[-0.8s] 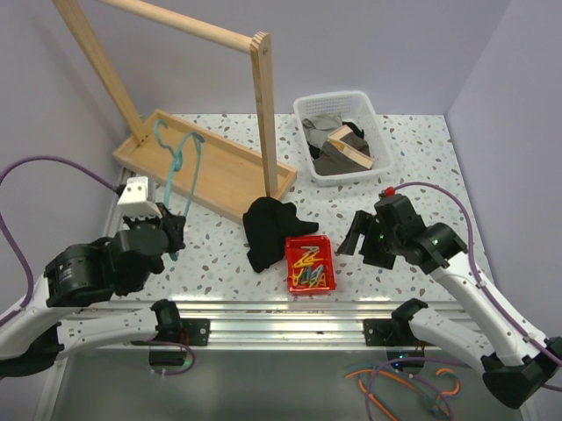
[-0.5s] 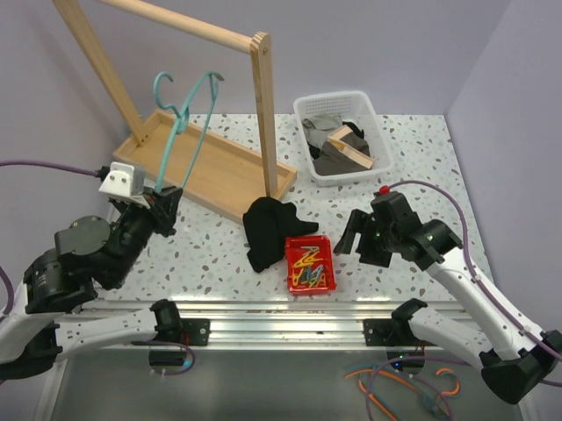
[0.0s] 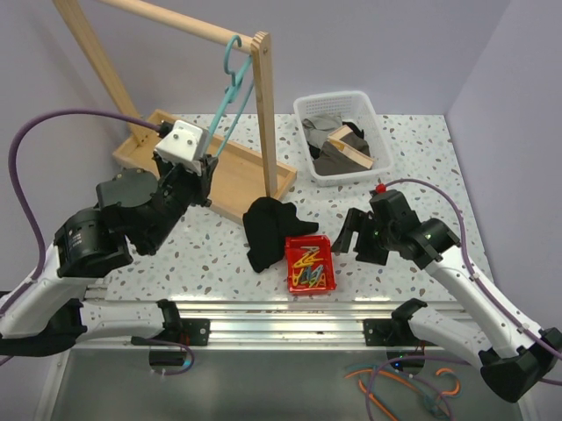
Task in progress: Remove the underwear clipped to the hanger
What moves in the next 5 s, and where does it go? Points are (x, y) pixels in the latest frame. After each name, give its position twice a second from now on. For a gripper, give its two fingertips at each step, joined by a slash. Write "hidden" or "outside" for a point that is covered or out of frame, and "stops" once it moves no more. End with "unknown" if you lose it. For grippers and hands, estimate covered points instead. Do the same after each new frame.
teal plastic hanger: (229, 107) (221, 97) (231, 96) (243, 95) stops
black underwear: (272, 231) (272, 231) (272, 231) (272, 231) (272, 231) (272, 231) (279, 226) (335, 169) (342, 108) (351, 135) (352, 138)
robot's left gripper: (212, 156)/(216, 158) (207, 134)/(210, 135) (216, 129)/(220, 130) (173, 152)/(212, 161) (146, 190)/(182, 190) (139, 202)/(175, 200) (138, 204)/(174, 201) (139, 204)/(175, 201) (149, 200)/(184, 198) (160, 196)/(195, 194) (173, 200)/(206, 201)
robot's right gripper: (332, 249)/(356, 257) (332, 249)/(356, 257) (334, 249)/(357, 257) (318, 244)/(341, 245) (278, 229)/(301, 219) (285, 220)/(304, 213) (281, 226)/(282, 226) (336, 145)/(337, 145) (350, 81)/(350, 81) (342, 91)/(363, 104) (347, 142)/(370, 152)

